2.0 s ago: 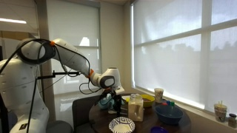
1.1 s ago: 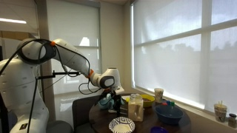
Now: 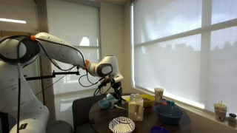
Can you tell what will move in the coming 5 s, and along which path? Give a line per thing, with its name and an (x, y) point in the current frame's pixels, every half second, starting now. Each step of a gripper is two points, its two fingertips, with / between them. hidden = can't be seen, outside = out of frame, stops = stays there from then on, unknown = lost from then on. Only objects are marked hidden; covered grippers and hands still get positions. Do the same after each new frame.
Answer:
white plastic spoon: (120, 100) (120, 98) (120, 97) (122, 95) (126, 95) (131, 94) (139, 94) (144, 92) (143, 90) stops
gripper: (120, 102)/(121, 102) (120, 100)/(121, 99) (121, 100)/(122, 99) (121, 96)/(122, 95) (125, 94)/(126, 93) (132, 96)/(133, 95) (141, 95)/(142, 94) (145, 94)/(146, 93) (144, 91)/(145, 90) (144, 89)/(144, 89) (143, 89)/(143, 89)

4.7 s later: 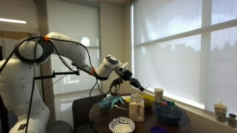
white plastic spoon: (143, 90) (142, 88) (141, 87) (141, 85) (141, 85) (141, 85) (140, 85) (140, 85) (138, 85) (135, 84) (132, 83)
gripper: (143, 90)/(143, 90) (143, 88)/(143, 88) (143, 85)/(143, 85) (142, 83)/(143, 82) (142, 83)/(143, 83) (143, 82)/(143, 83) (142, 82)/(142, 83) (140, 83)/(141, 83) (140, 83)/(141, 84) (136, 84)/(137, 84) (133, 83)/(134, 83)

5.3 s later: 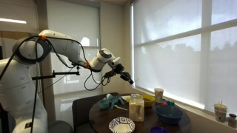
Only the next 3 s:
white plastic spoon: (131, 83) (124, 90) (118, 98) (118, 106) (119, 110) stops
gripper: (132, 83)/(133, 83) (125, 87)/(125, 87) (119, 99)/(119, 99) (119, 106)/(119, 105) (121, 111)/(121, 110) (121, 107)/(122, 104) (120, 96)/(121, 92)

